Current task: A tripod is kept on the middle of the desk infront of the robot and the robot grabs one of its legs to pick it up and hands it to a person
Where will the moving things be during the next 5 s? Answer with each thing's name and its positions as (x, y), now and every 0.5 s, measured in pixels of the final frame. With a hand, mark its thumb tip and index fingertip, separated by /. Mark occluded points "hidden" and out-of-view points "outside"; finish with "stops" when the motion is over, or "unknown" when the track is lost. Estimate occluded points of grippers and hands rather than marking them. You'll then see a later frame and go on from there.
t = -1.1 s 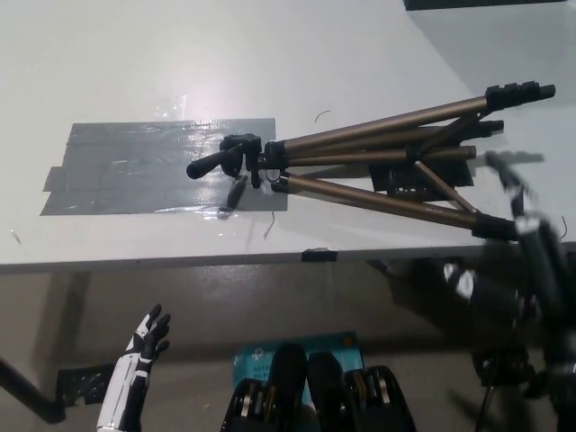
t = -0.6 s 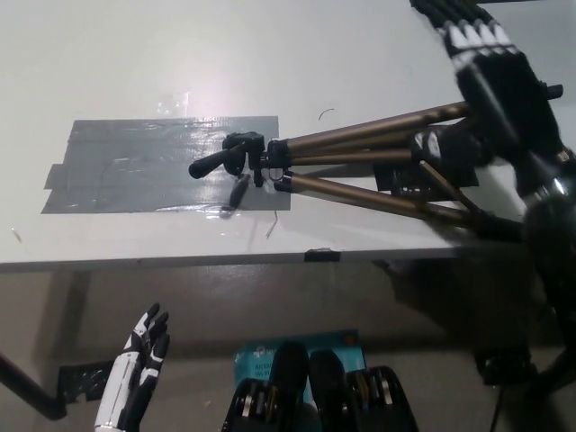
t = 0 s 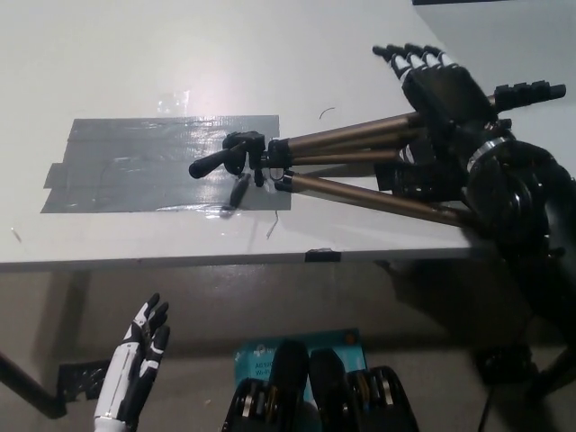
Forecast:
bronze and black tripod: (382, 158) (383, 158) (384, 159) (383, 161) (369, 145) (348, 119) (326, 97) (303, 84) (276, 56) (193, 4) hidden
right robot hand: (399, 155)/(374, 50) (392, 158)/(371, 79) (399, 147)/(380, 118) (400, 148)/(381, 121) (387, 129)/(354, 84) (367, 104)/(323, 37) (348, 83)/(302, 9) (328, 66)/(291, 0) (317, 66)/(291, 0) (313, 105)/(295, 6) (360, 146)/(358, 36)
human hand: outside outside outside outside outside outside (318, 52)/(336, 60) (282, 51)/(295, 70) (284, 29)/(294, 39) outside outside

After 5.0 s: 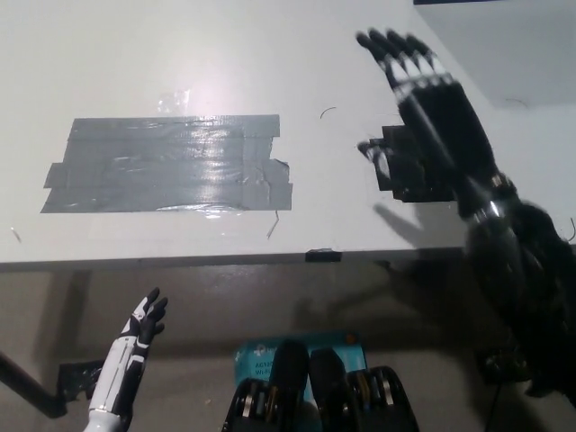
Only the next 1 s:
right robot hand: (360, 146)/(358, 36) (413, 277)/(447, 195) (419, 329)/(472, 255)

